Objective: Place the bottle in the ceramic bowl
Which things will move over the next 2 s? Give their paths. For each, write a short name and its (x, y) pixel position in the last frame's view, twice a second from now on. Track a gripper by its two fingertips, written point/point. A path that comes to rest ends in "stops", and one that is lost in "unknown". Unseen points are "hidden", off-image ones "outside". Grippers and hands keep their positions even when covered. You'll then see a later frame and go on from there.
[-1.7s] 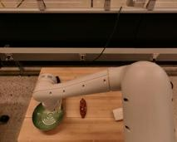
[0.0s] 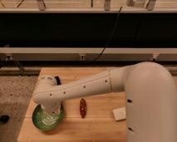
robot's right gripper: (55, 116)/(53, 116) (52, 120)/(50, 120) (50, 125)/(42, 127) (56, 129)/(32, 134) (55, 128)/(37, 131)

